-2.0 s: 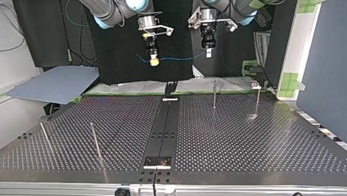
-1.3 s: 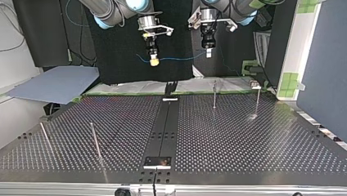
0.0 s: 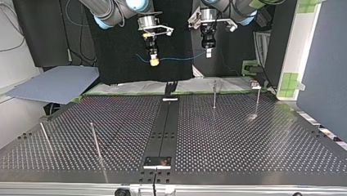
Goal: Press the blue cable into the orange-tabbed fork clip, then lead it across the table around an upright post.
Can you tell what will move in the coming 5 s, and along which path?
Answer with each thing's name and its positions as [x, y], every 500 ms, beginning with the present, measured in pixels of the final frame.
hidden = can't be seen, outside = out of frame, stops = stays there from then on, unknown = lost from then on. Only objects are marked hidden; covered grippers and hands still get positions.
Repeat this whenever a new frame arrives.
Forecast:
robot's right gripper: [155, 62] [155, 62] [155, 62] [155, 62] [155, 62] [155, 62] [155, 62] [155, 63] [152, 53] [152, 50] [149, 64]

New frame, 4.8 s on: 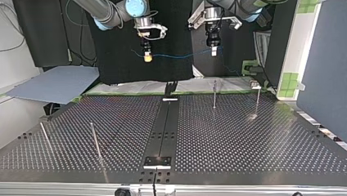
blue cable: [190, 55] [191, 76] [195, 76] [195, 76] [195, 77] [195, 77] [195, 79] [195, 80] [194, 82] [192, 83] [192, 84]
robot's left gripper: [214, 55] [220, 64] [225, 73] [233, 71] [226, 74] [225, 73] [226, 80] [228, 83] [227, 86] [227, 88] [228, 89]
robot's right gripper: [149, 57] [153, 73] [159, 73] [160, 79] [162, 77] [161, 77] [160, 79] [157, 80] [155, 81] [153, 81] [149, 84]

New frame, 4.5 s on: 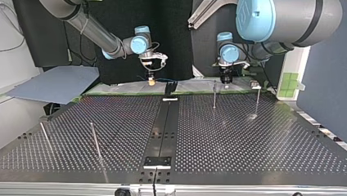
robot's left gripper: [227, 88] [228, 89] [229, 93] [230, 95] [230, 93] [226, 88] [222, 82] [223, 76] [222, 70] [221, 78] [221, 79]
robot's right gripper: [153, 81] [149, 84] [147, 87] stops

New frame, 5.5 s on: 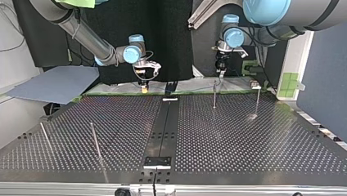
robot's left gripper: [220, 74] [219, 77] [220, 77] [221, 77] [218, 77] [212, 79] [207, 84] [205, 88] [205, 92] stops

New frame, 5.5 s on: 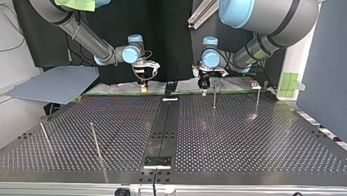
blue cable: [194, 91] [194, 91] [194, 91] [193, 91] [191, 91] [187, 95] [182, 100] [178, 106] [175, 113] [173, 118] [170, 123]
robot's left gripper: [203, 93] [203, 94] [205, 93] [202, 93] [200, 92] [193, 98] [190, 104] [187, 106] [187, 114] [184, 119] [185, 123]
robot's right gripper: [145, 88] [145, 88] [145, 88] [145, 88] [144, 89] [139, 93] [135, 102] [130, 111] [126, 117] [126, 121] [123, 128]

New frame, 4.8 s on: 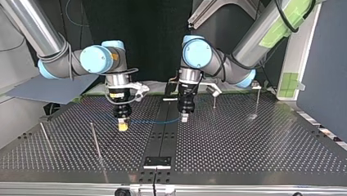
blue cable: [172, 121] [168, 127] [160, 135] [153, 143] [144, 144] [133, 139] [125, 142] [123, 145] [125, 143] [128, 138] [131, 135]
robot's left gripper: [185, 121] [182, 128] [177, 138] [169, 147] [157, 149] [140, 144] [130, 143] [125, 155] [128, 149] [128, 144] [131, 138]
robot's right gripper: [125, 125] [117, 132] [109, 136] [92, 141] [75, 143] [61, 144] [49, 143] [47, 141] [54, 137] [69, 127] [76, 123]

